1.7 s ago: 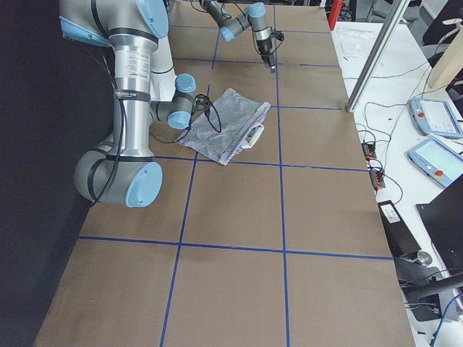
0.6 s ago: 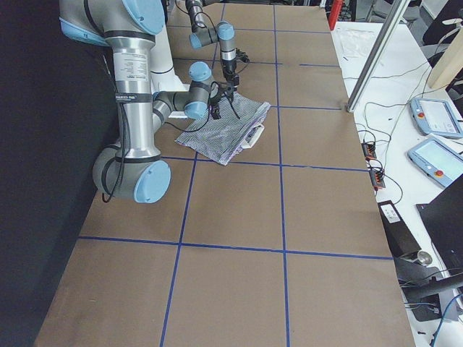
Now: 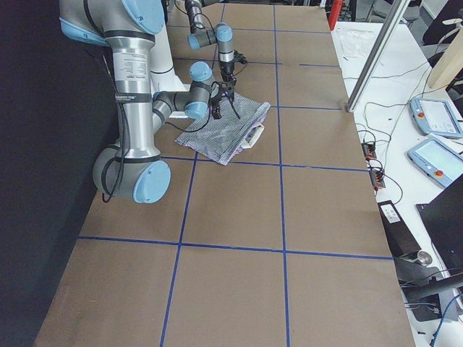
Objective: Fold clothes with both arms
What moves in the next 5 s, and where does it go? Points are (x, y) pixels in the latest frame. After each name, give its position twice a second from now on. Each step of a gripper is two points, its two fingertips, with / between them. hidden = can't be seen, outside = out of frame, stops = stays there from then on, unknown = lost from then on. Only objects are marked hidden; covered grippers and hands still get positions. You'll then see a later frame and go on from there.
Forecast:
striped shirt: (226, 125) (235, 118) (243, 111) (254, 105) (262, 102) stops
robot's left gripper: (228, 90)/(231, 93) (229, 91)/(230, 92) (248, 83)/(248, 83) (278, 77)/(278, 77) (301, 81)/(301, 81) (305, 81)/(305, 82) (302, 75)/(306, 80) (289, 60)/(292, 67) (281, 52)/(284, 58) stops
robot's right gripper: (220, 101)/(220, 117) (220, 101)/(220, 117) (221, 101)/(221, 117) (221, 101)/(221, 117) (223, 101)/(223, 117) (223, 102)/(223, 118) (225, 106)/(225, 122) (231, 100)/(233, 114) (234, 95)/(236, 105) (225, 99)/(230, 106) (225, 102)/(230, 106)

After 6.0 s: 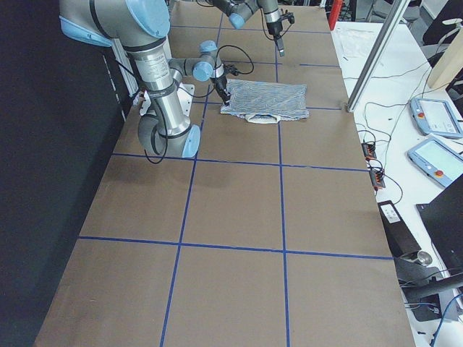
robot's right gripper: (227, 105)/(228, 106) (224, 103)/(229, 107) (223, 105)/(228, 109) (226, 108)/(226, 108) (229, 107)/(229, 107) (229, 114)/(229, 114) (225, 120)/(225, 120) (223, 123)/(223, 123) (234, 116)/(238, 122) (255, 112)/(261, 121) (259, 115)/(264, 124)

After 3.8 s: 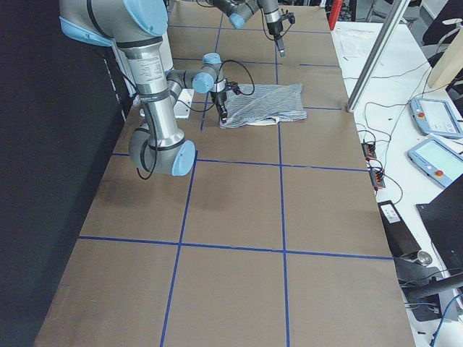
robot's left gripper: (280, 53)/(282, 58) (280, 52)/(283, 58) (281, 52)/(283, 57) (281, 52)/(283, 57) (281, 51)/(283, 57) (281, 51)/(283, 57) (281, 51)/(283, 57) (281, 50)/(283, 56) (282, 42)/(284, 46) stops
robot's right gripper: (226, 121)/(227, 123) (246, 111)/(252, 119) (258, 115)/(264, 124) (259, 116)/(264, 125) (259, 119)/(265, 128) (264, 131)/(271, 140) (268, 137)/(275, 146) (280, 121)/(287, 130) (288, 112)/(296, 120) (287, 118)/(295, 126) (288, 120)/(295, 129)

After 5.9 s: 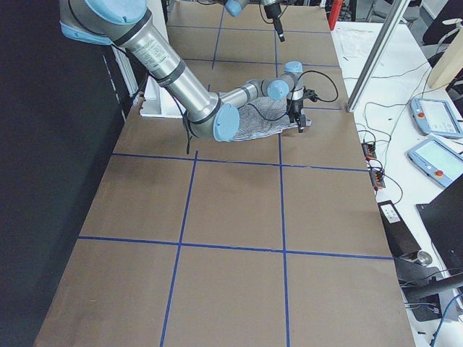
robot's left gripper: (281, 40)/(283, 44) (281, 40)/(283, 44) (273, 46)/(276, 49) (242, 67)/(249, 71) (219, 81)/(227, 87) (217, 90)/(226, 97) (218, 92)/(226, 98) (219, 93)/(225, 98) (222, 96)/(222, 96) (221, 91)/(222, 92) (222, 90)/(222, 90)
robot's right gripper: (293, 126)/(301, 134) (304, 135)/(314, 143) (302, 123)/(311, 133) (282, 115)/(287, 129) (271, 112)/(274, 127) (268, 109)/(270, 124) (268, 109)/(270, 124) (268, 109)/(270, 124) (268, 109)/(270, 125) (264, 108)/(261, 123) (246, 105)/(238, 117)

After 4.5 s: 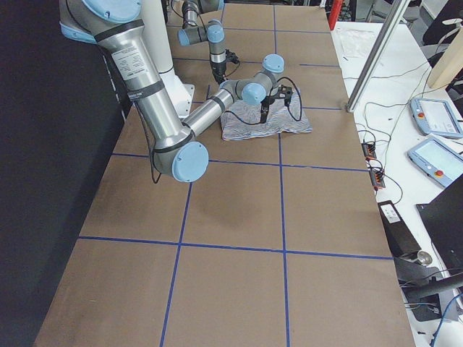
robot's right gripper: (265, 108)/(263, 123) (247, 106)/(240, 118) (239, 108)/(228, 119) (234, 116)/(222, 125) (232, 119)/(221, 127) (233, 119)/(222, 128) (232, 120)/(221, 129) (231, 122)/(223, 128) (229, 121)/(228, 122) (229, 118)/(229, 119) (228, 115)/(227, 116)

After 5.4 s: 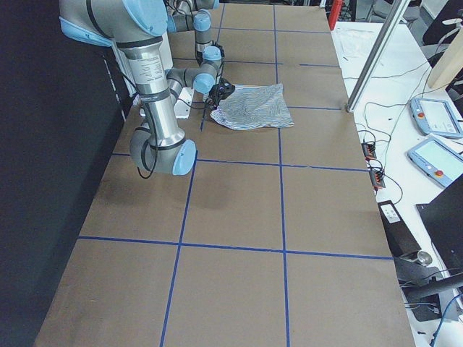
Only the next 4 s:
striped shirt: (251, 106) (256, 105) (261, 104) (265, 104) (267, 104) stops
robot's left gripper: (207, 84)/(207, 84) (218, 75)/(218, 75) (244, 69)/(244, 69) (258, 71)/(258, 71) (264, 74)/(265, 74) (290, 62)/(299, 64) (293, 60)/(304, 62) (292, 59)/(303, 62) (299, 47)/(308, 50)
robot's right gripper: (218, 109)/(217, 109) (224, 104)/(223, 105) (251, 100)/(251, 100) (274, 99)/(273, 100) (279, 102)/(279, 103) (304, 102)/(300, 111) (309, 101)/(304, 113) (291, 97)/(288, 108) (280, 103)/(279, 112)

